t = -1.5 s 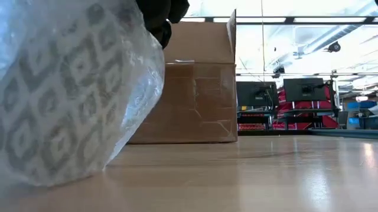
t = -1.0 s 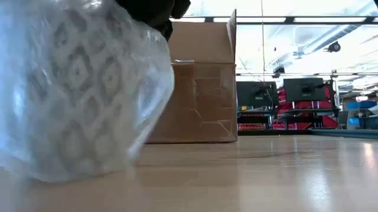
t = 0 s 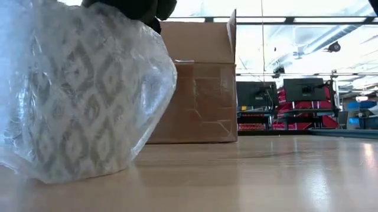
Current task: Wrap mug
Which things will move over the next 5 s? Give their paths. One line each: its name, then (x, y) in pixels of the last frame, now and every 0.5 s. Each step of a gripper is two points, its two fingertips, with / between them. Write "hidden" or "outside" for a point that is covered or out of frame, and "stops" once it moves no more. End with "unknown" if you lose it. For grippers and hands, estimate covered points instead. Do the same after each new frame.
patterned mug: (81, 97) (82, 97) (82, 97) (85, 97) (88, 97) (88, 97) (89, 97) (91, 97) (94, 97) (101, 97) (101, 97)
bubble wrap sheet: (77, 91) (77, 91) (77, 90) (78, 90) (80, 90) (79, 90) (80, 90) (82, 91) (84, 90) (89, 89) (89, 89)
right gripper: (84, 41)/(89, 45) (88, 45)/(92, 49) (91, 49)/(96, 53) (95, 42)/(100, 46) (93, 33)/(98, 37) (92, 28)/(96, 32) (93, 20)/(98, 24) (88, 39)/(93, 43) (93, 43)/(98, 47) (103, 40)/(108, 44) outside

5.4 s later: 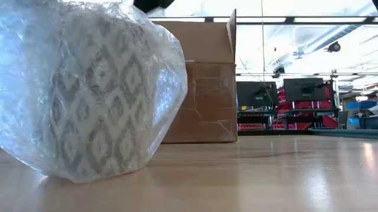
patterned mug: (102, 97) (102, 97) (102, 97) (110, 95) (146, 81) hidden hidden hidden hidden hidden hidden
bubble wrap sheet: (89, 89) (89, 89) (90, 89) (95, 85) (124, 72) hidden hidden hidden (178, 28) hidden hidden
brown cardboard box: (172, 82) (172, 82) (172, 82) (172, 82) (172, 82) (172, 82) (172, 82) (172, 82) (172, 82) (170, 84) (164, 86)
right gripper: (155, 0)/(138, 8) (150, 43)/(125, 22) (133, 69)/(112, 38) (127, 91)/(111, 53) (168, 83)/(144, 49) outside outside outside (183, 42)/(171, 38) (176, 76)/(165, 72) (171, 85)/(157, 80)

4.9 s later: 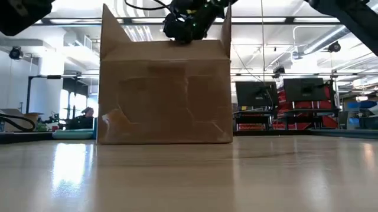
left gripper: outside outside outside outside (93, 15)/(92, 18) (100, 31)/(99, 34) (102, 47)/(101, 50) (98, 56)/(96, 59) (96, 63)/(94, 66) (99, 62)/(97, 65) (102, 61)/(100, 64)
right gripper: (169, 86)/(159, 81) (177, 81)/(149, 77) (190, 38)/(171, 32) outside outside (247, 27)/(249, 30) (257, 41)/(258, 44) (273, 65)/(275, 68) (283, 62)/(285, 65) (287, 53)/(288, 56) (289, 59)/(290, 61)

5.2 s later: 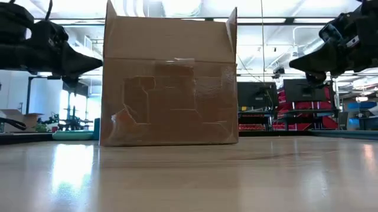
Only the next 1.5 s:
left gripper: (103, 62)/(102, 65) (104, 69)/(102, 72) (105, 76)/(103, 79) (105, 83)/(103, 86)

